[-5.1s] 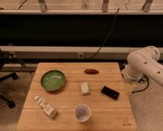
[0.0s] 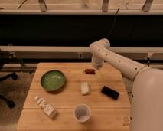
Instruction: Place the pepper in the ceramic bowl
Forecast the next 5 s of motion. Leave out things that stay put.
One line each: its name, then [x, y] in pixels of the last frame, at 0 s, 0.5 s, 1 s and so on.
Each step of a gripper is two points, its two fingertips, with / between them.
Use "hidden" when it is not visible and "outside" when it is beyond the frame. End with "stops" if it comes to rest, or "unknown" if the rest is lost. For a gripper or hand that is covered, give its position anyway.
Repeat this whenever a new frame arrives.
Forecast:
robot's right gripper: [97, 80]/[92, 68] [97, 80]/[91, 68] [96, 81]/[90, 69] [95, 81]/[89, 70] [95, 82]/[89, 70] [95, 81]/[89, 70] [93, 79]/[88, 69] [93, 79]/[88, 69] [92, 77]/[89, 71] [91, 74]/[91, 74] [91, 72]/[90, 71]

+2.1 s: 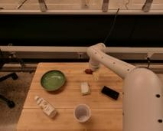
red pepper: [92, 72] [92, 72] [92, 72] [92, 72] [92, 72] [92, 72] [91, 71] [89, 69] [87, 69] [84, 68] [80, 69]
robot's right gripper: [95, 82]/[89, 70] [95, 81]/[89, 70] [93, 79]/[88, 69] [93, 79]/[88, 69] [92, 77]/[90, 72] [91, 74]/[91, 74] [91, 72]/[90, 71] [89, 71]/[88, 70] [86, 70]/[86, 70] [83, 70]/[83, 69] [80, 70]/[79, 69]

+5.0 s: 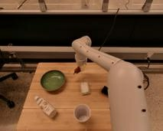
red pepper: [80, 69] [74, 68] [71, 68] [68, 69] [66, 70] [65, 71] [63, 72] [61, 73] [61, 74] stops
robot's right gripper: [80, 70]/[79, 69] [74, 70]/[74, 69] [71, 70]/[70, 69] [68, 70]/[67, 69] [66, 71]/[65, 71] [64, 72]/[64, 72] [63, 73]/[62, 73] [61, 74]/[61, 74] [61, 75]/[60, 75] [60, 76]/[60, 75] [61, 77]/[59, 76]

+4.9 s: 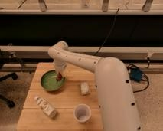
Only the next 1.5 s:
robot's right gripper: [60, 76]/[59, 76] [64, 79]/[57, 75] stops

